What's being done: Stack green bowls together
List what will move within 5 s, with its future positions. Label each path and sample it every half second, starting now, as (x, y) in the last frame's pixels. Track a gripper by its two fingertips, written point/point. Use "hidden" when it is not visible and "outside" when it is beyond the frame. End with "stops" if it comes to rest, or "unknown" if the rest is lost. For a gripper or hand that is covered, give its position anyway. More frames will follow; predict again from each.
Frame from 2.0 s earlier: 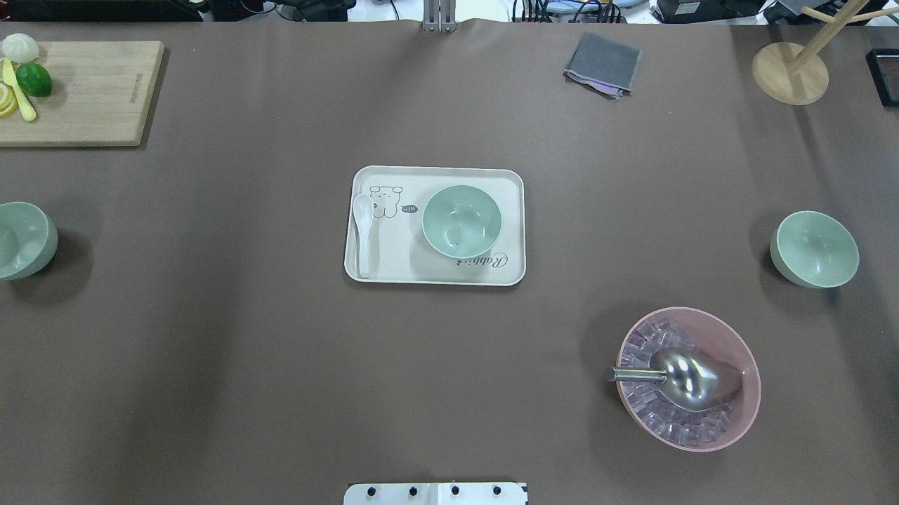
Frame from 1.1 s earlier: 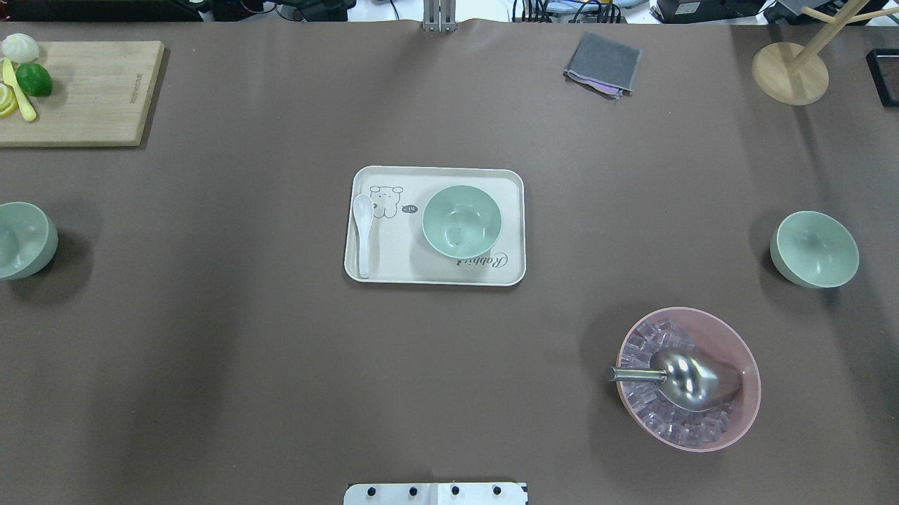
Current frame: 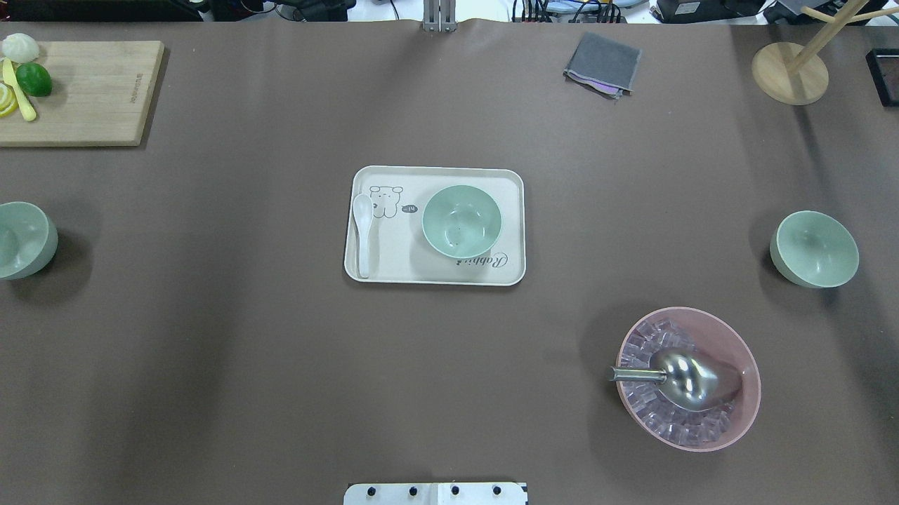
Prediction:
green bowl: (17, 241) (17, 241) (17, 241) (17, 241) (17, 241) (17, 241) (17, 241) (17, 241) (14, 243) (31, 232) (63, 206)
robot's left gripper: outside outside outside outside outside outside outside outside outside outside (19, 203)/(20, 203)
robot's right gripper: outside outside outside (896, 187)/outside stops

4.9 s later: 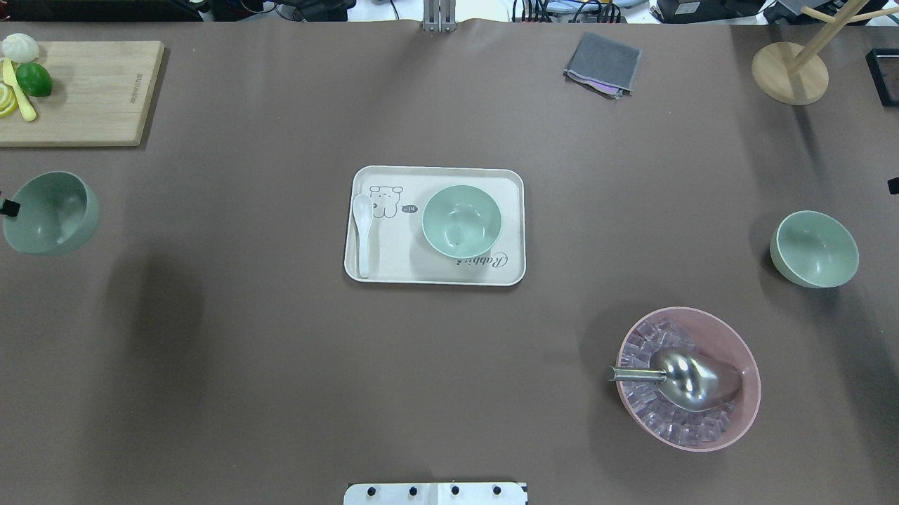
green bowl: (51, 213) (116, 178) (204, 165) (321, 175) (421, 186) (452, 202) (464, 207) (468, 214) stops
robot's left gripper: (14, 210)/(15, 210) (71, 184)/(72, 183) (161, 177)/(162, 177) (279, 185)/(281, 184) (378, 200)/(380, 200) (411, 219)/(413, 218) (425, 221)/(427, 220) (427, 228)/(429, 227) stops

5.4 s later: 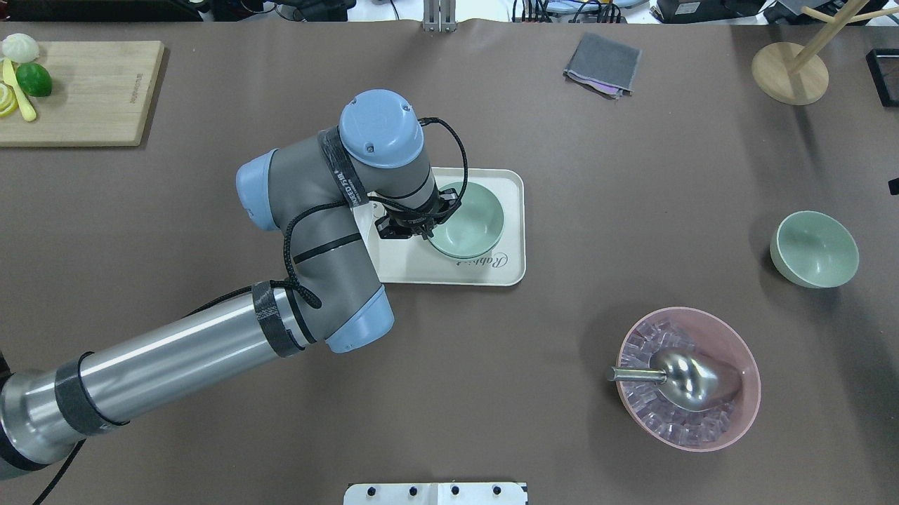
robot's left gripper: (425, 233)/(427, 232) (428, 232)/(430, 231) (428, 232)/(431, 230) (414, 233)/(445, 220) (325, 233)/(381, 220) (176, 201)/(235, 204) (32, 178)/(87, 193) outside/(49, 194) outside/(11, 187) stops
robot's right gripper: (894, 187)/outside (894, 187)/outside (894, 187)/outside (894, 187)/outside outside (896, 210)/outside (871, 218)/outside (852, 226)/outside (840, 232)/(890, 229) (832, 240)/(873, 237) (835, 238)/(846, 237)

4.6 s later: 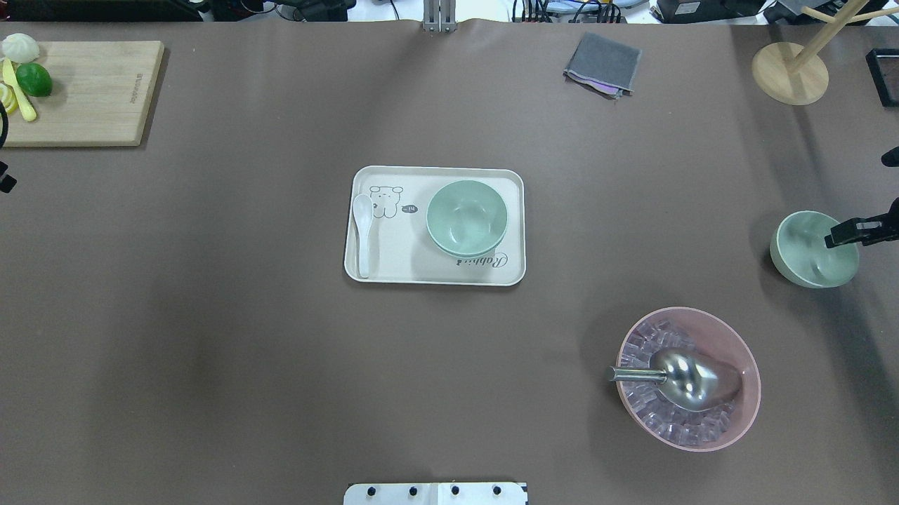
green bowl: (815, 250) (802, 239) (786, 227) (743, 198) (663, 169) (584, 145) (525, 161) (474, 178) (460, 196) (464, 202) (466, 207)
robot's left gripper: outside/(8, 187) outside/(9, 192) outside/(8, 192) outside outside outside outside outside stops
robot's right gripper: (831, 241)/(866, 238) (837, 236)/(840, 235) (827, 226)/(829, 225) (792, 193)/(794, 193) (729, 154)/(731, 154) (627, 152)/(629, 153) (555, 161)/(557, 162) (514, 189)/(517, 190) (500, 206)/(503, 207) (504, 212)/(507, 213) (507, 217)/(510, 218)

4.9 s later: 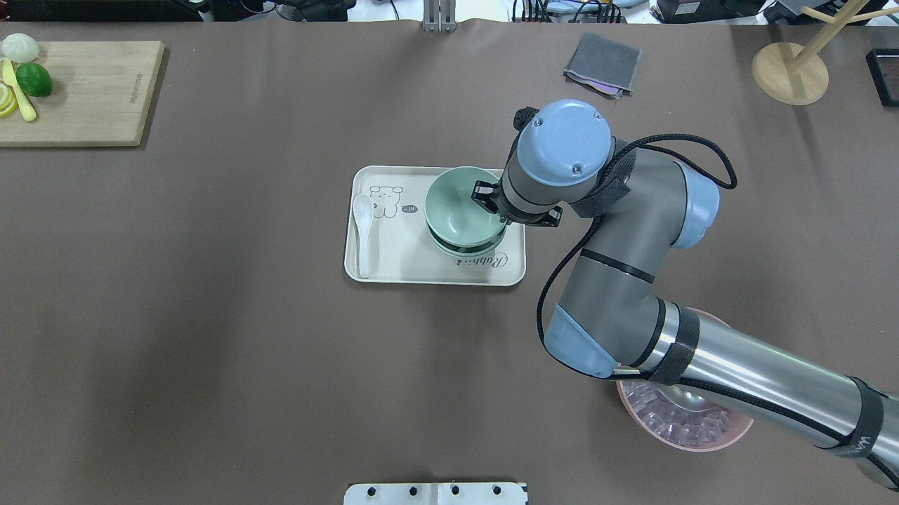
robot's right gripper: (507, 216)/(509, 217) (507, 222)/(509, 223) (508, 224)/(510, 224) (507, 224)/(510, 224) (506, 224)/(508, 225) (506, 227)/(509, 228) (505, 227)/(508, 228) (505, 226)/(508, 227) (492, 217)/(524, 225) (506, 197)/(559, 207) (613, 174)/(668, 174)

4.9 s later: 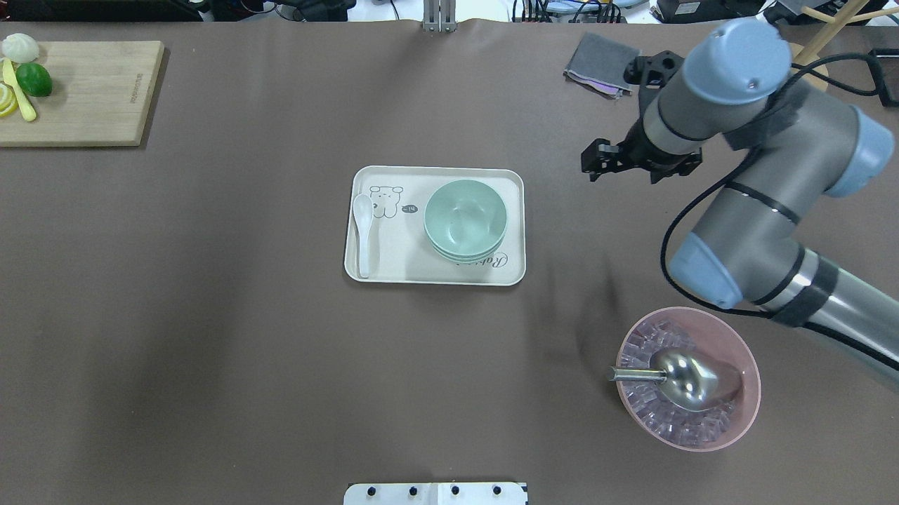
robot's right gripper: (587, 177)/(641, 179) (742, 172)/(799, 165) outside outside outside stops

